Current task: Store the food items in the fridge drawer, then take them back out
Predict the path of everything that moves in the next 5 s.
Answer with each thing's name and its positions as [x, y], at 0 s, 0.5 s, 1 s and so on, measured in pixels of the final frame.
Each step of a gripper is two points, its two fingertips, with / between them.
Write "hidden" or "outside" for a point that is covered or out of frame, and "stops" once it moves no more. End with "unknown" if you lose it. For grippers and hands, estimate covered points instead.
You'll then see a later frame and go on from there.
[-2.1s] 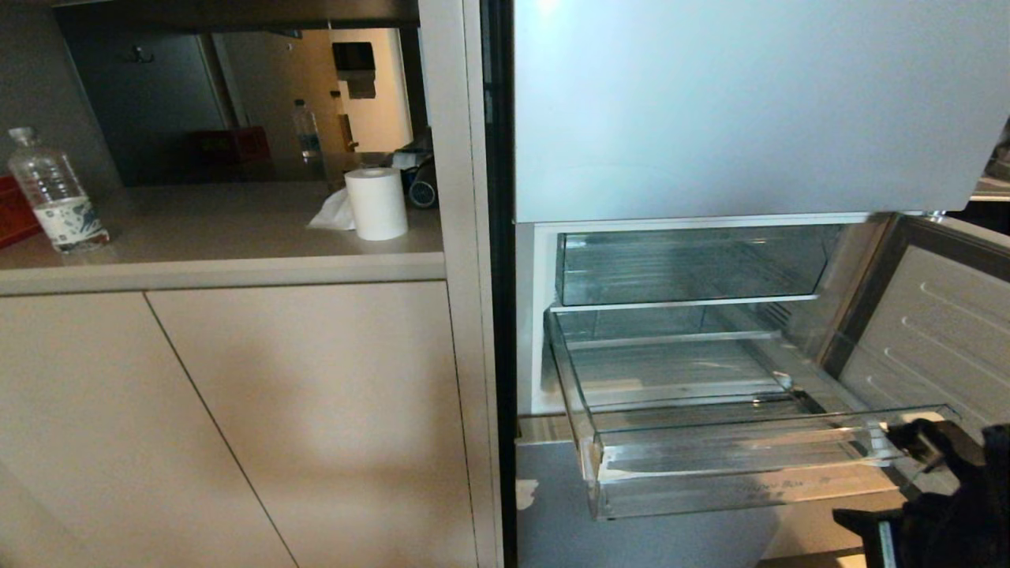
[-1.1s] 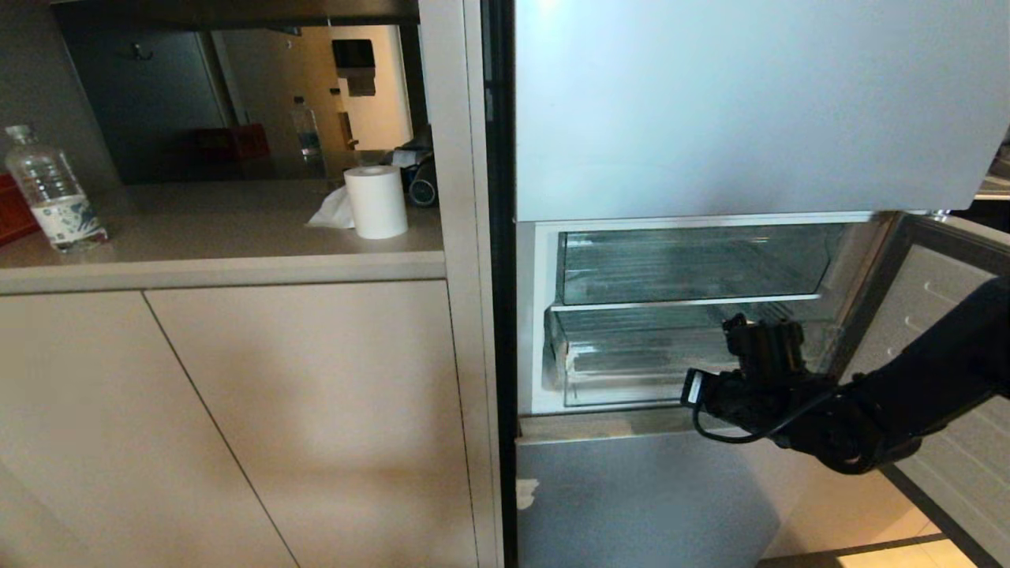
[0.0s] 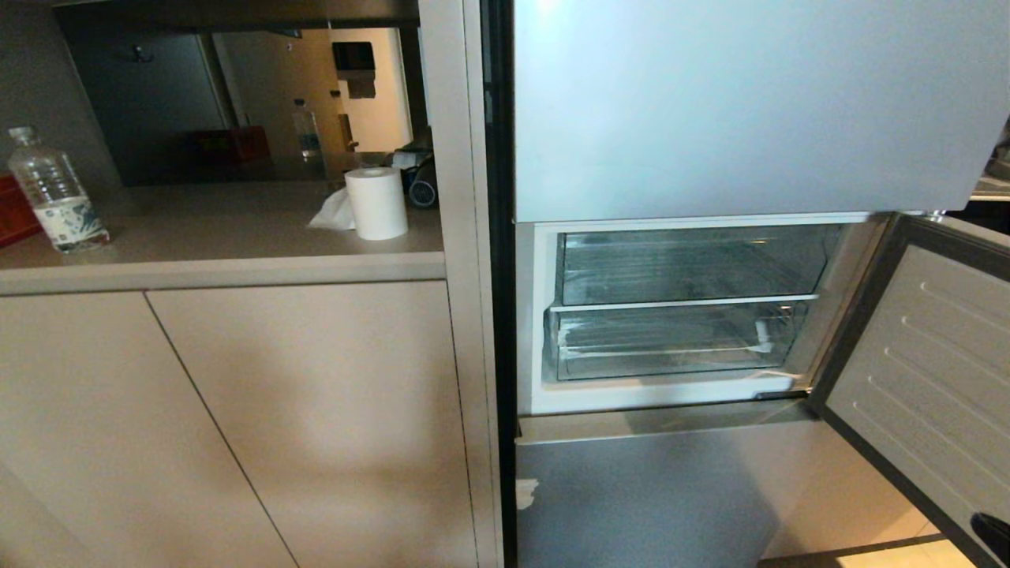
clear plastic fridge drawer: [679, 339] [679, 339] [679, 339] [557, 334] [434, 343] [378, 351] stops
silver fridge door: [936, 368] [936, 368] [934, 368] [870, 361] [792, 342] [753, 333] stops

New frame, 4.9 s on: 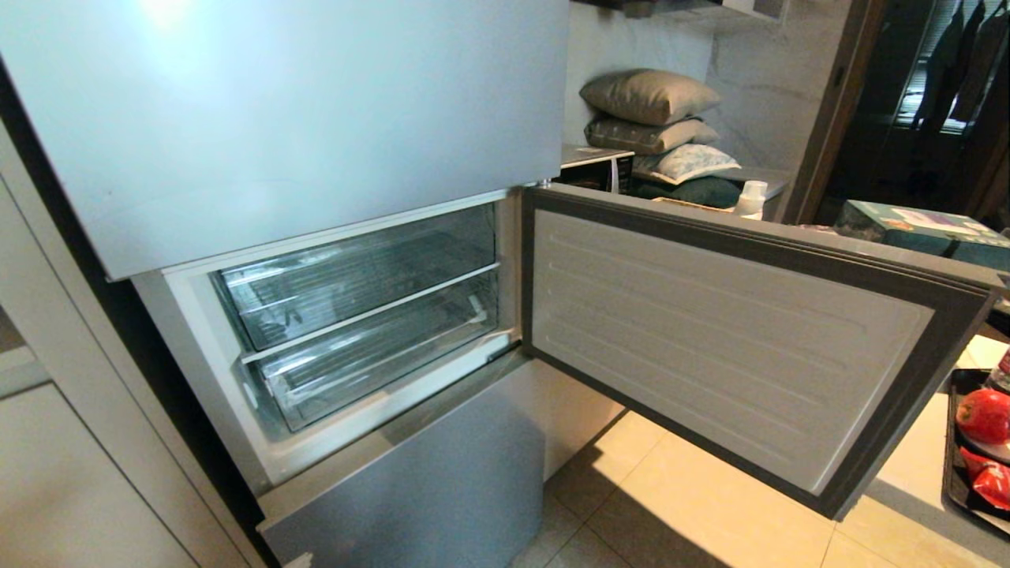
silver fridge door: [751, 333] [747, 350] [742, 367] [739, 385] [729, 395] [662, 400] [585, 404] [496, 380] [407, 357] [347, 341] [347, 341]
right gripper: outside outside outside outside [825, 380]/[832, 374] [723, 352]/[729, 346] [604, 320]/[611, 314] [534, 307]/[540, 301] [464, 293]/[470, 288] [441, 290]/[447, 285] [514, 308]/[521, 302]

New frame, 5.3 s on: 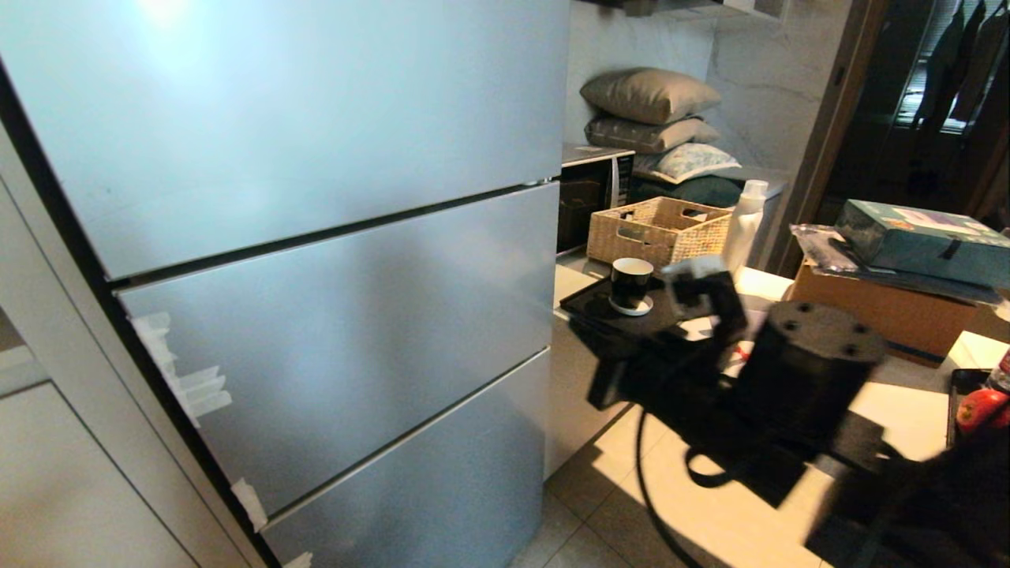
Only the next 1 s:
right gripper: [563, 320]/[570, 314] [914, 409]/[920, 399] outside

